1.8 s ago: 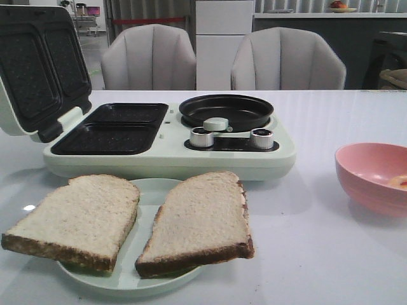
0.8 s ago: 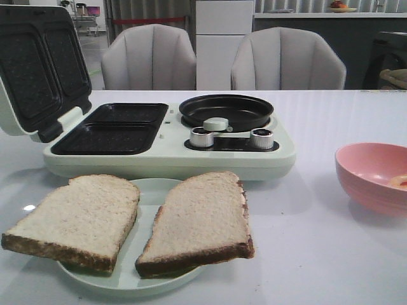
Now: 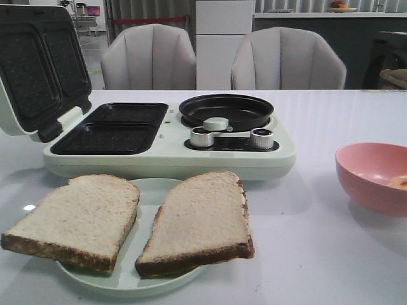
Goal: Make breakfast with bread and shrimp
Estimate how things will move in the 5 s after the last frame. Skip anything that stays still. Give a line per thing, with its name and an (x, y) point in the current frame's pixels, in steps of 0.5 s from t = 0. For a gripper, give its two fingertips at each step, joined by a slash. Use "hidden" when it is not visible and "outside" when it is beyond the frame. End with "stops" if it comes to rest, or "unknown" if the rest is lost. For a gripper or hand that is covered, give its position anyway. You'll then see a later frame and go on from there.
bread slice: (76, 221) (76, 221) (76, 221) (76, 221) (76, 221) (78, 220) (73, 178) (95, 82) (128, 20) (128, 60) (126, 84)
robot's left gripper: outside outside outside (14, 187)/outside (44, 207)/(21, 280) (37, 227)/(29, 254) (32, 210)/(29, 225) (4, 20)/(8, 37) outside (105, 59)/(107, 68) (104, 109)/(105, 116)

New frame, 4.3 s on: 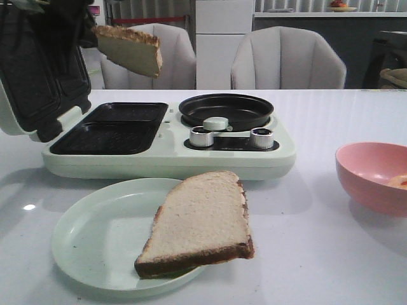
bread slice: (129, 50) (127, 74) (125, 98) (124, 107) stops
robot's left gripper: (94, 27)/(96, 38) (106, 97)/(107, 105) (105, 103)/(107, 119) (116, 63)/(122, 93) outside/(84, 15) outside outside stops
robot's right gripper: outside outside outside outside outside outside outside outside (267, 183)/(313, 208) (213, 199)/(254, 224) (218, 214)/(235, 225)

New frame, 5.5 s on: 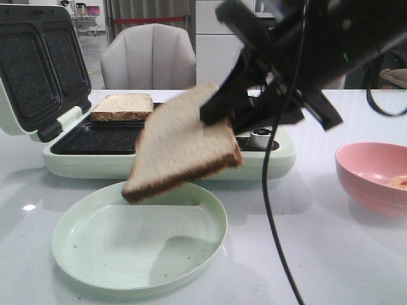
bread slice: (182, 144) (119, 58) (99, 106) (100, 128) stops
robot's right gripper: (202, 121)/(219, 135) (141, 36)/(156, 51) (118, 91)/(130, 103) (115, 91)/(139, 114) (145, 31)/(181, 46) outside outside outside stops

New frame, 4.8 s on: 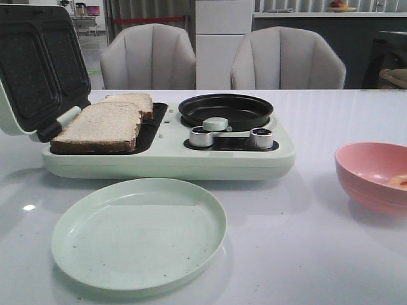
mint green sandwich maker lid: (39, 71) (39, 71) (41, 69) (79, 91) (108, 109) stops
pink bowl: (385, 179) (385, 179) (385, 179) (385, 179) (385, 179) (385, 179) (385, 179) (385, 179) (385, 179) (384, 178) (369, 164)
shrimp: (401, 183) (401, 183) (401, 183) (401, 183) (401, 183) (401, 183) (401, 183) (401, 183) (401, 183) (400, 182) (384, 170)
robot's left gripper: outside outside outside (14, 1)/outside outside outside outside stops

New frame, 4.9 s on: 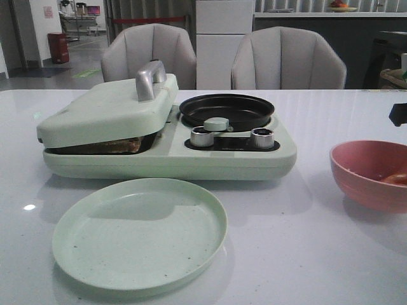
pink bowl: (381, 176) (334, 125) (287, 74) (240, 23) (243, 16) (246, 10) (248, 20) (309, 25) (391, 73) (403, 117) (398, 157)
shrimp: (397, 180) (343, 139) (290, 97) (237, 56) (230, 79) (224, 102) (214, 118) stops
robot's right gripper: outside (372, 62)/(386, 60) outside outside (238, 13)/outside outside outside outside outside outside outside

